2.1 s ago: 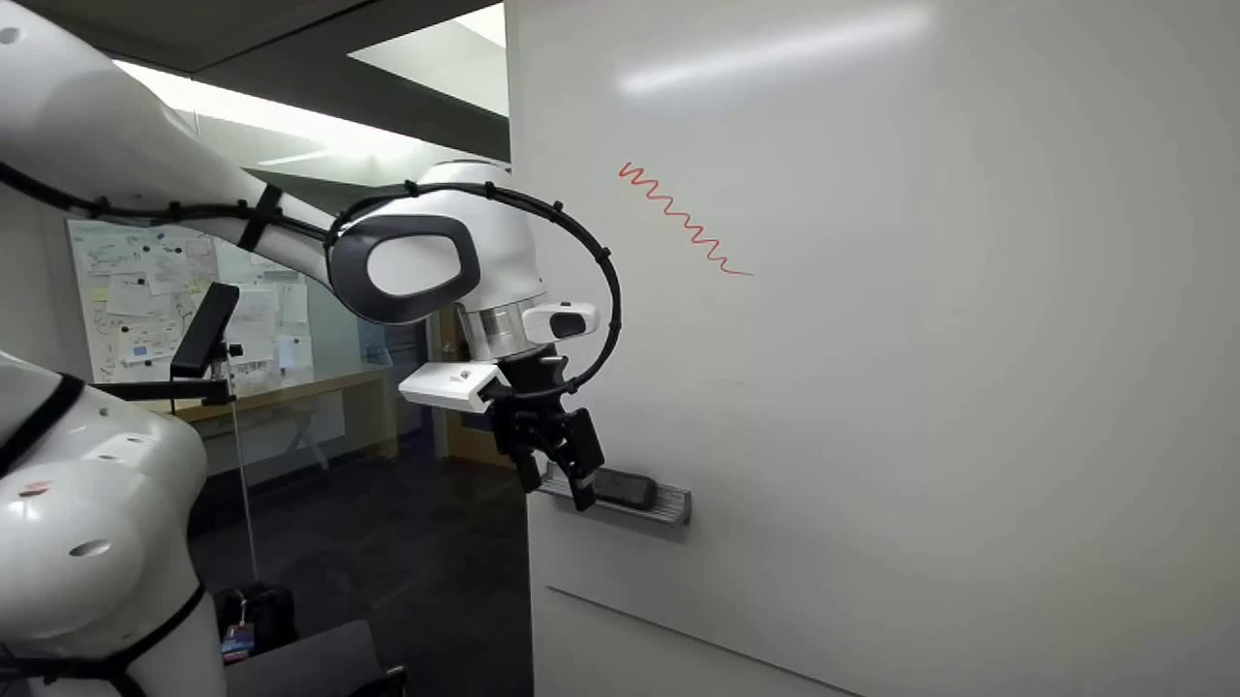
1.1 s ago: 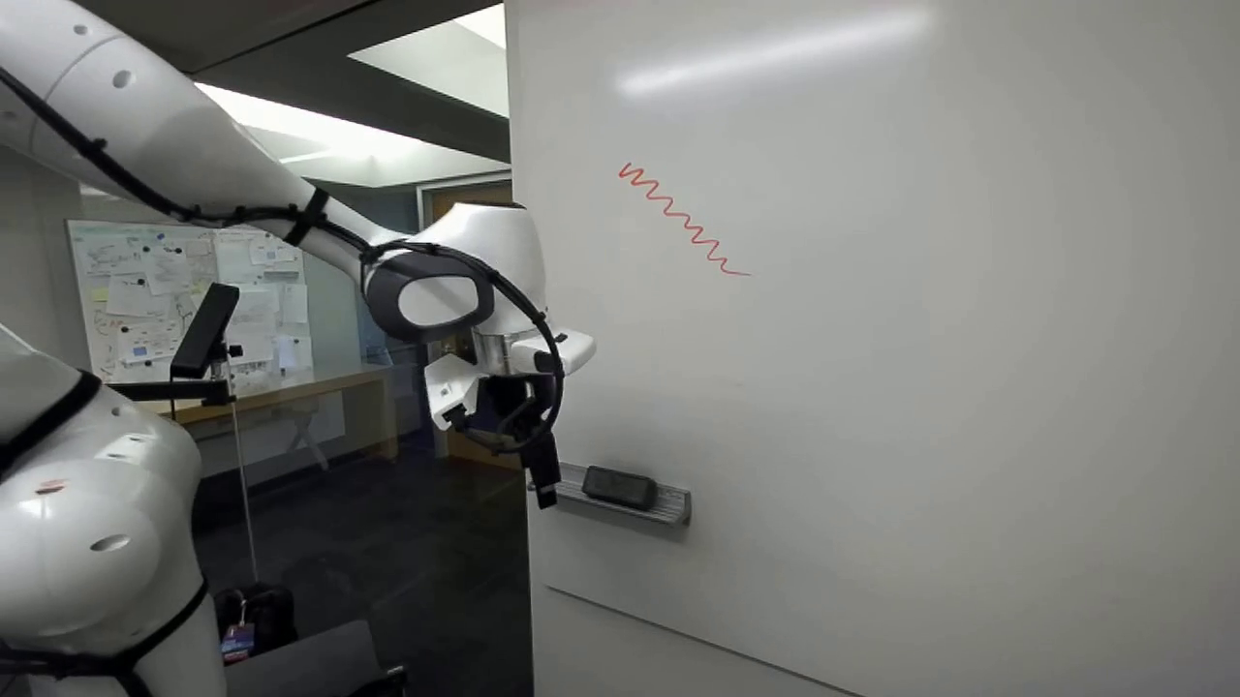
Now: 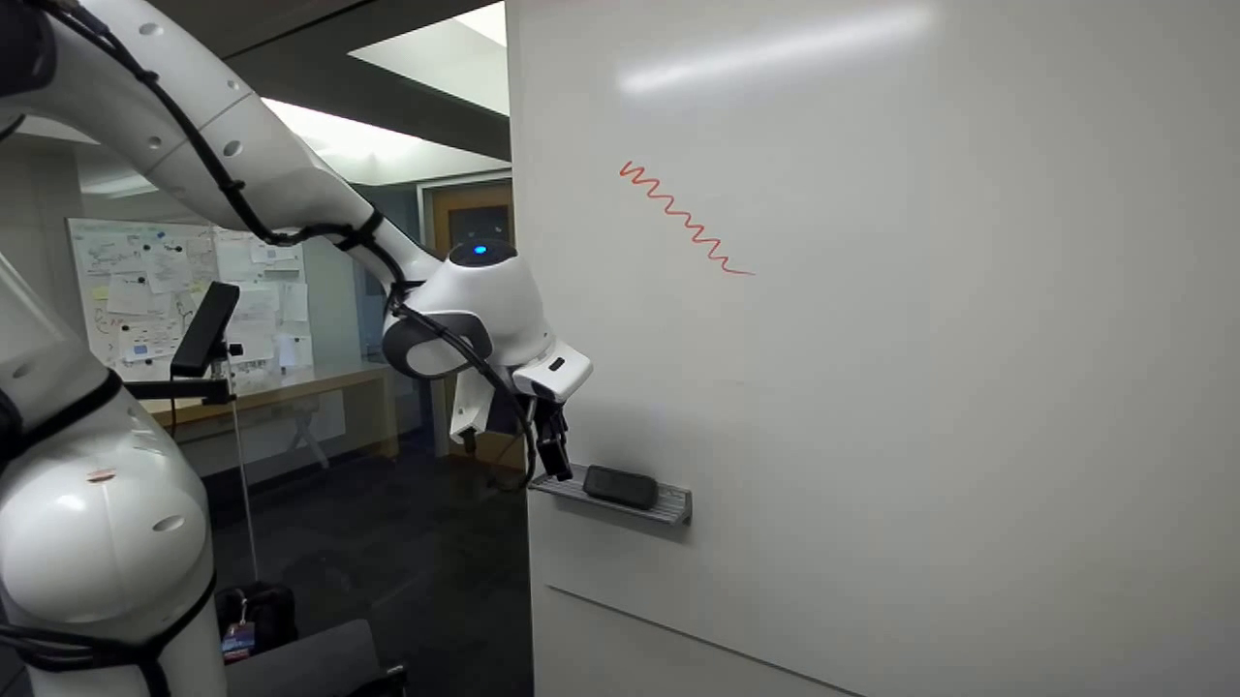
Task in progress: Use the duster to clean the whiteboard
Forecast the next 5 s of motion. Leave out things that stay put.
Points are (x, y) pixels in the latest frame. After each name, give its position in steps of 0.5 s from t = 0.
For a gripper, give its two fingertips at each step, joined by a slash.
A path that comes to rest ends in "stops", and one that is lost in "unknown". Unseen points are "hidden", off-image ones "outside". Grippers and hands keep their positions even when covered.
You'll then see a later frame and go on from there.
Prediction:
gripper: (567, 476)/(562, 433) (566, 466)/(571, 419) (564, 467)/(576, 420) (586, 470)/(599, 421) (607, 506)/(615, 454) (609, 516)/(613, 465) (606, 515)/(610, 464) (605, 504)/(608, 455) (607, 501)/(611, 457) stops

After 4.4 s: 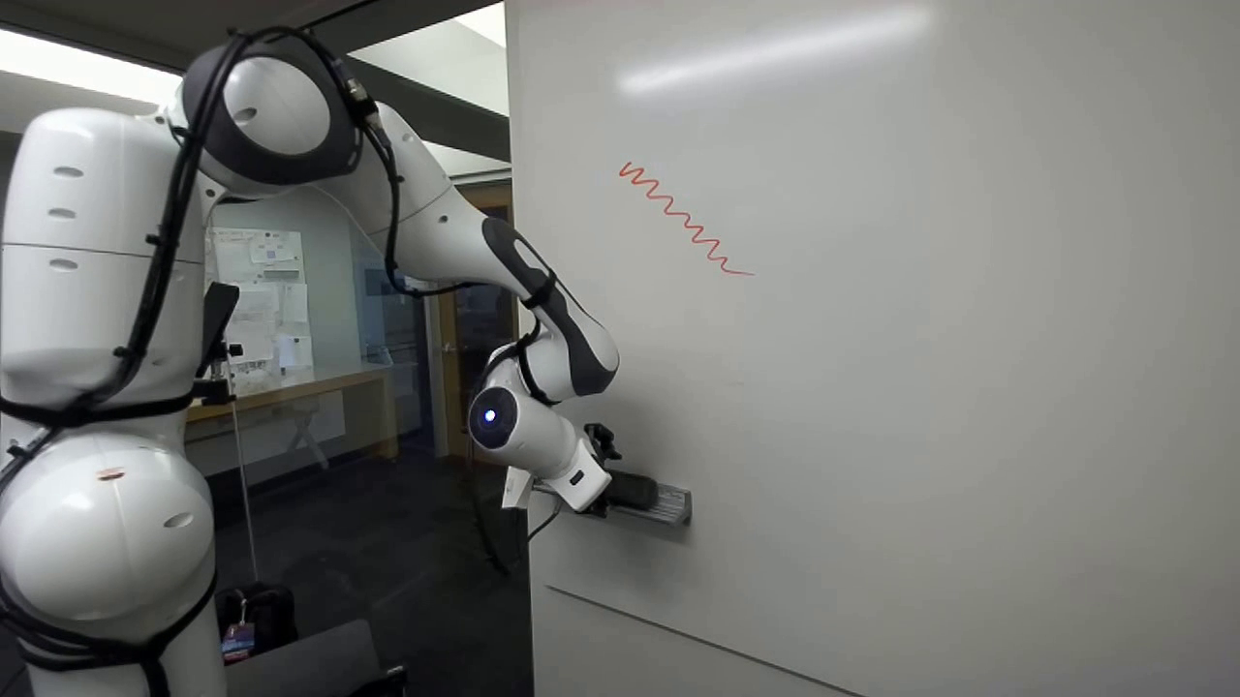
black whiteboard duster: (620, 488) (620, 488) (620, 488) (620, 488) (620, 488) (628, 477) (647, 426) (642, 362) (630, 325) (638, 304) (646, 263)
gripper: (610, 505)/(613, 462) (614, 504)/(617, 463) (618, 502)/(621, 461) (618, 505)/(621, 464) (620, 503)/(622, 474) (623, 501)/(625, 473) (650, 444)/(649, 416) (647, 376)/(642, 348) (635, 339)/(625, 312) (639, 331)/(628, 305) (657, 264)/(640, 242)

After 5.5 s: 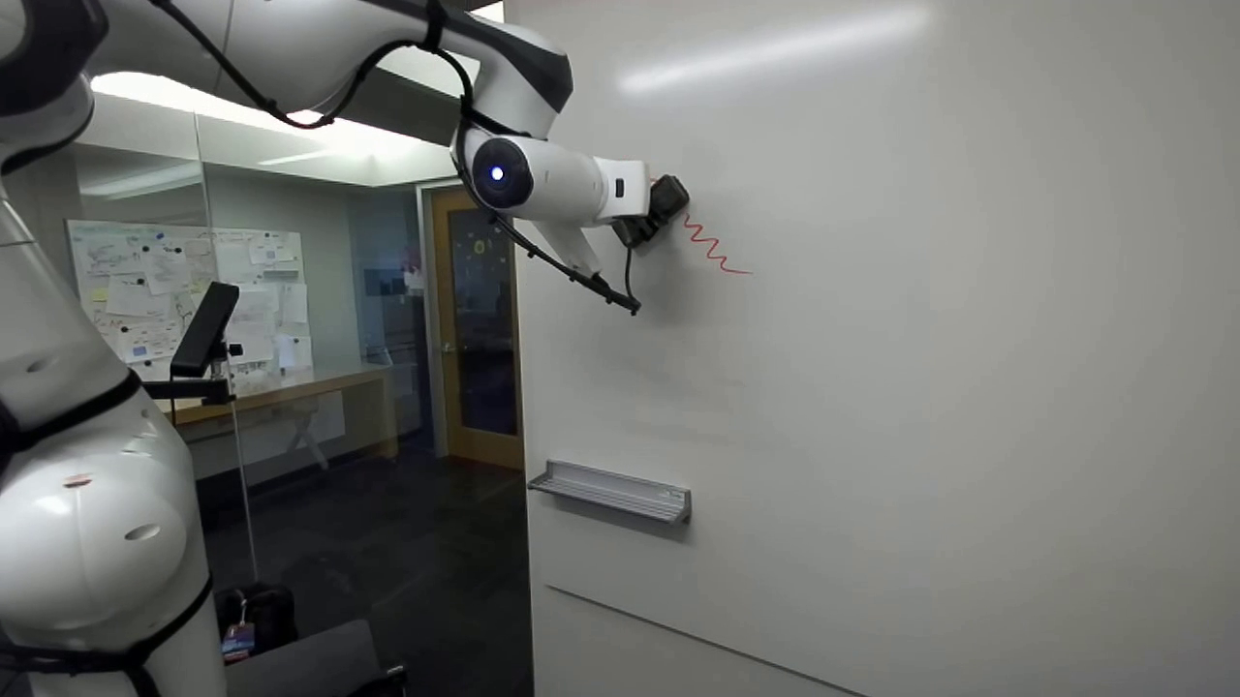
black whiteboard duster: (653, 209) (641, 181) (610, 161) (613, 162) (622, 168) (657, 194) (703, 236) (727, 270) (736, 296) (707, 303) (680, 313)
gripper: (664, 223)/(645, 202) (653, 194)/(635, 173) (621, 171)/(602, 151) (619, 170)/(600, 150) (631, 177)/(612, 157) (665, 203)/(646, 182) (713, 250)/(695, 227) (739, 283)/(722, 259) (754, 315)/(738, 289) (742, 312)/(727, 289) (688, 326)/(676, 305)

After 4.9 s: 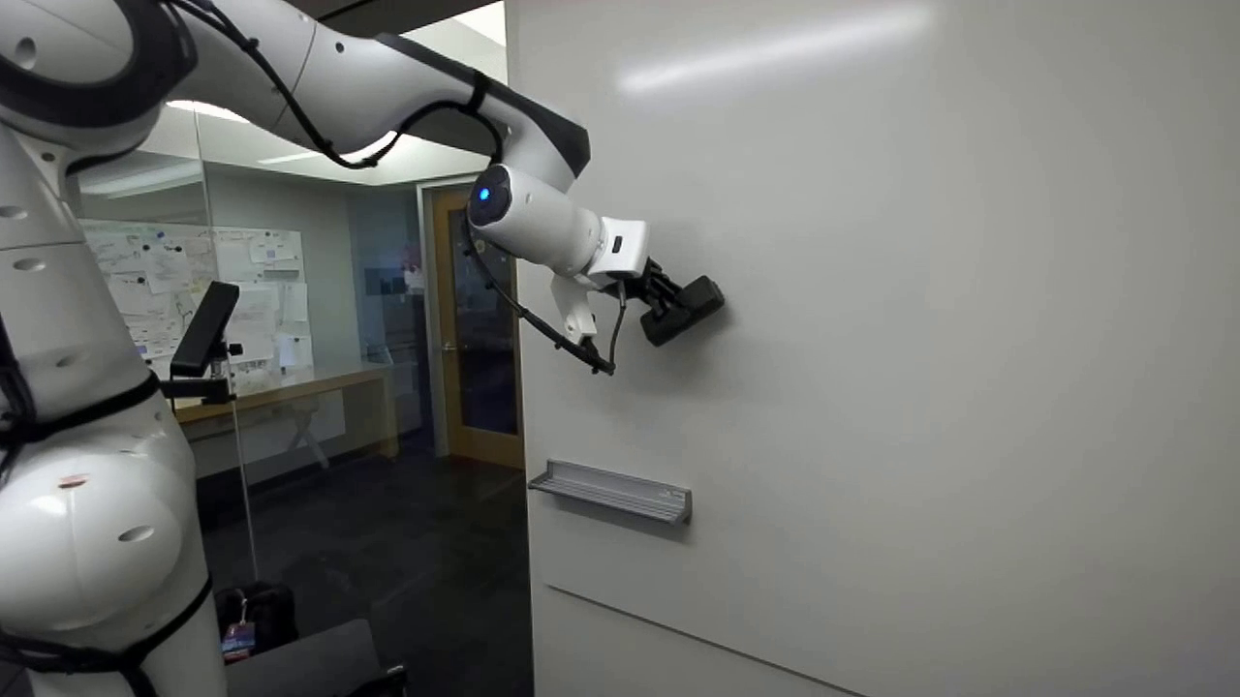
black whiteboard duster: (682, 310) (670, 332) (659, 353) (643, 375) (622, 396) (610, 404) (599, 421) (592, 436) (593, 447) (601, 454) (609, 462)
gripper: (694, 318)/(681, 298) (678, 375)/(670, 350) (658, 382)/(654, 354) (652, 387)/(649, 358) (622, 414)/(624, 385) (610, 421)/(615, 392) (596, 442)/(600, 413) (590, 457)/(593, 429) (591, 463)/(594, 435) (597, 478)/(603, 449) (607, 482)/(613, 454)

